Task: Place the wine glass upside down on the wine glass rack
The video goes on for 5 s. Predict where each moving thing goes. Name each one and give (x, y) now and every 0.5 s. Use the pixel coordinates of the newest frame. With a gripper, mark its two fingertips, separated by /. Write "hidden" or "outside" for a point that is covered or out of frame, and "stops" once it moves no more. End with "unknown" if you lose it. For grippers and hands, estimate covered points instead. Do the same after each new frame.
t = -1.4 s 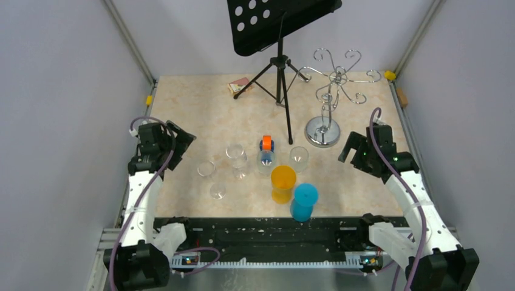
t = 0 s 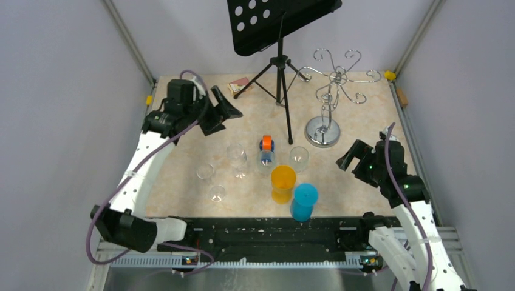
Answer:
orange wine glass: (282, 182) (282, 182) (282, 182) (282, 182) (282, 182) (282, 182) (282, 182) (279, 181) (273, 177) (276, 153) (278, 129)
robot's left gripper: (226, 125)/(241, 114) (270, 140)/(286, 137) (271, 145)/(286, 144) (268, 135)/(284, 135) (274, 148)/(287, 147) (290, 174)/(302, 178) (286, 184)/(296, 194) (276, 181)/(283, 190) (279, 187)/(279, 187) (277, 166)/(277, 166) (281, 135)/(281, 135)
robot's right gripper: (338, 161)/(358, 172) (337, 157)/(357, 169) (325, 149)/(343, 158) (316, 151)/(331, 154) (316, 158)/(330, 161) (318, 158)/(333, 163) (318, 158)/(333, 164) (319, 158)/(335, 164) (322, 153)/(339, 158) (323, 146)/(340, 151) (324, 144)/(341, 147)

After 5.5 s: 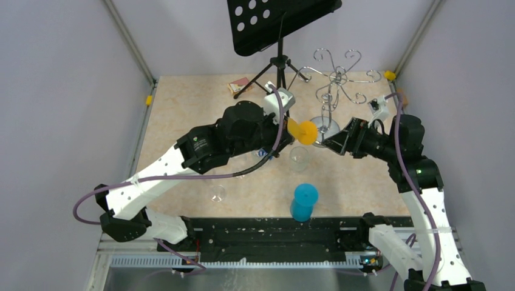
orange wine glass: (294, 129) (304, 133) (307, 132) (309, 130) (318, 128) (327, 126) (322, 132) (297, 150) (278, 157) (281, 153) (288, 144)
robot's left gripper: (294, 138)/(294, 138) (302, 142)/(302, 142) (302, 137)/(307, 142) (296, 130)/(315, 148) (282, 122)/(304, 140) (278, 126)/(301, 143) (260, 134)/(282, 134) (244, 135)/(264, 126) (244, 136)/(263, 125) (243, 136)/(262, 125) (253, 134)/(269, 121)
robot's right gripper: (323, 141)/(335, 143) (323, 140)/(328, 141) (325, 138)/(325, 138) (332, 136)/(332, 136) (346, 129)/(346, 129) (360, 124)/(360, 124) (353, 125)/(353, 125) (327, 135)/(327, 135) (300, 137)/(300, 137) (298, 131)/(298, 131) (298, 131)/(298, 131)

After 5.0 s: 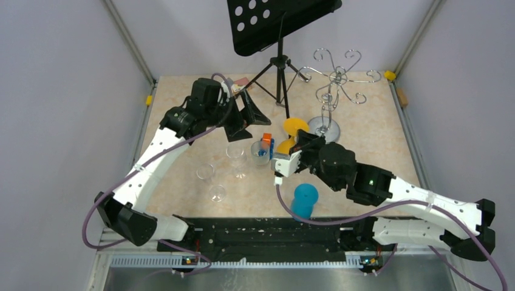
orange wine glass: (289, 143) (289, 139) (288, 137) (288, 137) (287, 138) (284, 141) (280, 145) (282, 143) (288, 137) (297, 126) (296, 118)
robot's left gripper: (253, 134)/(270, 121) (278, 122)/(286, 109) (291, 121)/(293, 117) (292, 120)/(292, 120) (292, 120)/(292, 120) (290, 123)/(290, 123) (287, 127)/(287, 127) (287, 127)/(287, 127) (291, 122)/(291, 122) (299, 107)/(299, 107) (298, 100)/(298, 100)
robot's right gripper: (298, 131)/(298, 131) (297, 127)/(297, 127) (296, 125)/(296, 125) (296, 125)/(296, 125) (298, 136)/(301, 119) (290, 141)/(301, 116) (281, 137)/(299, 111) (297, 114)/(321, 99) (319, 97)/(343, 96) (333, 91)/(354, 95) (334, 90)/(355, 95)

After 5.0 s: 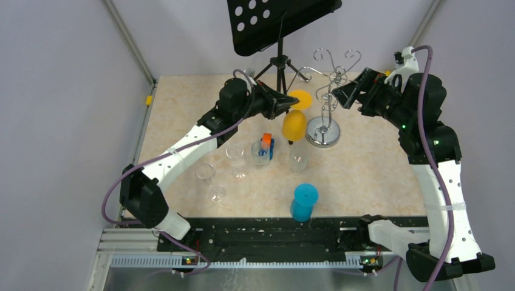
orange wine glass: (296, 117) (295, 115) (298, 109) (307, 99) (315, 94) (319, 89) (322, 83) (315, 77) (309, 75) (302, 78) (301, 81)
robot's left gripper: (298, 100)/(298, 100) (296, 97)/(296, 97) (299, 91)/(299, 91) (307, 82)/(307, 82) (314, 77)/(314, 77) (318, 71)/(318, 71) (319, 64)/(319, 64) (312, 58)/(312, 58) (306, 56)/(306, 56) (299, 62)/(299, 62) (298, 62)/(298, 62)

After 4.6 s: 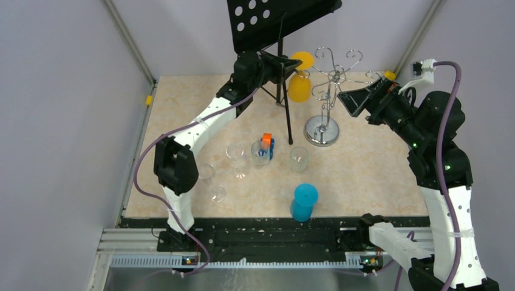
orange wine glass: (300, 79) (302, 82) (304, 86) stops
robot's left gripper: (299, 61)/(299, 61) (298, 63)/(298, 63) (305, 68)/(305, 68) (306, 73)/(306, 73) (305, 81)/(308, 72) (303, 90)/(309, 70) (291, 104)/(301, 87) (265, 121)/(283, 112) (240, 133)/(262, 133) (238, 141)/(255, 143) (243, 154)/(252, 156)
robot's right gripper: (340, 93)/(359, 98) (340, 93)/(359, 98) (339, 92)/(358, 98) (339, 92)/(358, 98) (338, 94)/(357, 99) (338, 94)/(357, 100) (338, 95)/(357, 100) (335, 98)/(353, 104) (336, 103)/(354, 109) stops

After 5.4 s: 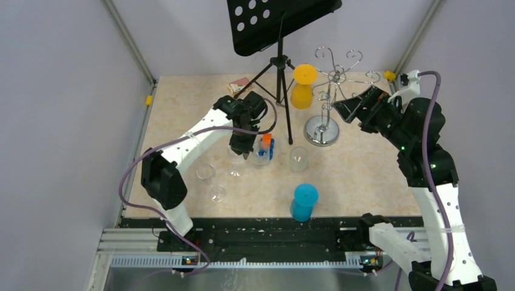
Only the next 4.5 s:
clear wine glass: (237, 159) (234, 157) (234, 140) (239, 116) (267, 109) (276, 97) (280, 90) (282, 93) (284, 95) (287, 96)
robot's left gripper: (244, 156)/(246, 157) (242, 156)/(244, 157) (243, 138)/(245, 138) (242, 116)/(244, 116) (265, 112)/(267, 112) (270, 100)/(271, 101) (275, 96)/(276, 97) (279, 100)/(280, 101) (282, 99)/(283, 99) (277, 98)/(288, 106)
robot's right gripper: (335, 102)/(354, 110) (336, 99)/(354, 106) (335, 96)/(353, 104) (334, 95)/(351, 102) (329, 94)/(345, 101) (322, 93)/(335, 98) (313, 96)/(323, 99) (314, 97)/(318, 98) (316, 98)/(316, 98) (318, 99)/(319, 99)

